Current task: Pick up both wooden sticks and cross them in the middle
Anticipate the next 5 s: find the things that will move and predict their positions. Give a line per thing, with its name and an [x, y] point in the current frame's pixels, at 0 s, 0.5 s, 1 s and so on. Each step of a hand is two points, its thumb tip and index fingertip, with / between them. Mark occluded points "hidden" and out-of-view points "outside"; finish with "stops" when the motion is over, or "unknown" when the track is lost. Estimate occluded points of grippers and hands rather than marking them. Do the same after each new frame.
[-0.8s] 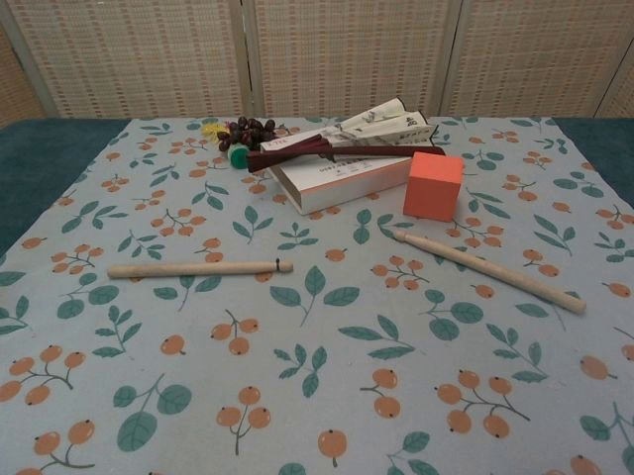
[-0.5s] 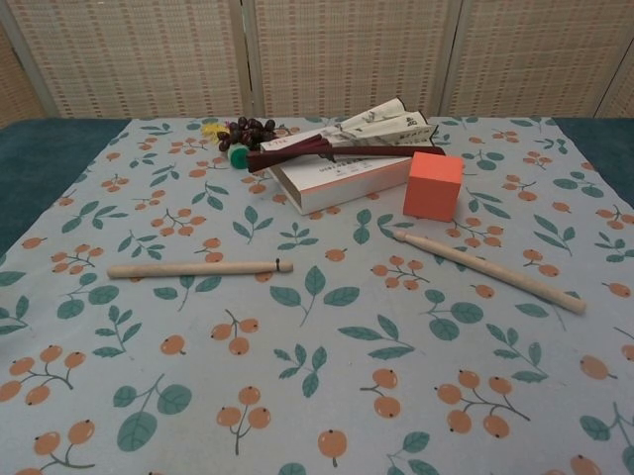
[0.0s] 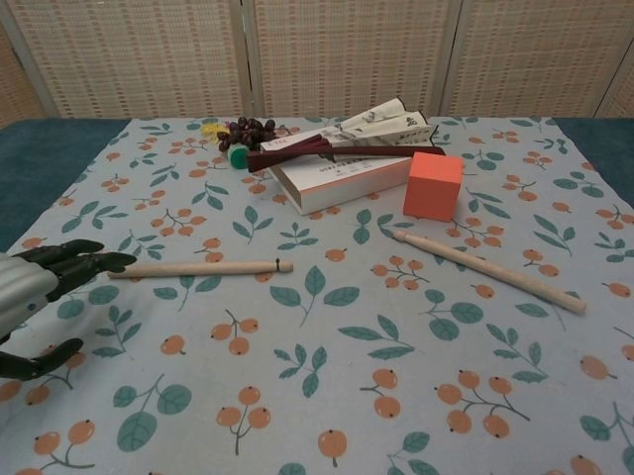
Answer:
wooden drumstick with black band: [200, 269] [200, 270] [201, 271] [200, 259] [184, 232] [161, 232] [137, 224] [135, 227] [136, 230] [131, 226] [139, 201]
plain wooden drumstick: [489, 270] [489, 270] [489, 270] [489, 270] [489, 270] [489, 270] [489, 270] [495, 296] [501, 300] [501, 288] [463, 246]
left robot hand: [79, 342]/[133, 260] [123, 309]/[156, 263] [152, 287]/[170, 265] [154, 273]/[168, 256] [137, 251]/[150, 233] [114, 250]/[128, 232] [91, 243]/[104, 224] [90, 246]/[103, 226] [90, 249]/[103, 229] [86, 244]/[99, 225] [92, 225]/[104, 206]
right robot hand: outside outside outside outside [632, 305]/[624, 214] [580, 316]/[533, 236] [521, 306]/[496, 262] [527, 309]/[519, 285] [533, 314]/[531, 296] [531, 310]/[529, 290] [499, 280]/[501, 258]

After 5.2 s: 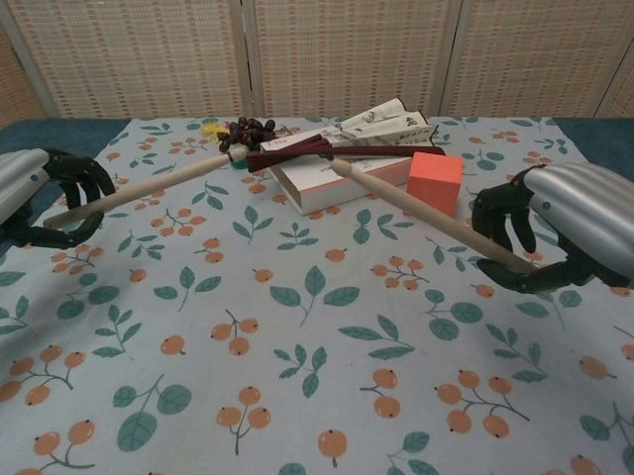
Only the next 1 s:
wooden drumstick with black band: [147, 188] [232, 164] [245, 186]
plain wooden drumstick: [440, 222] [334, 188] [348, 196]
left robot hand: [99, 215]/[110, 195] [172, 206]/[183, 184] [182, 226]/[195, 203]
right robot hand: [479, 263]/[484, 240] [383, 238]/[389, 213] [392, 241]/[397, 218]

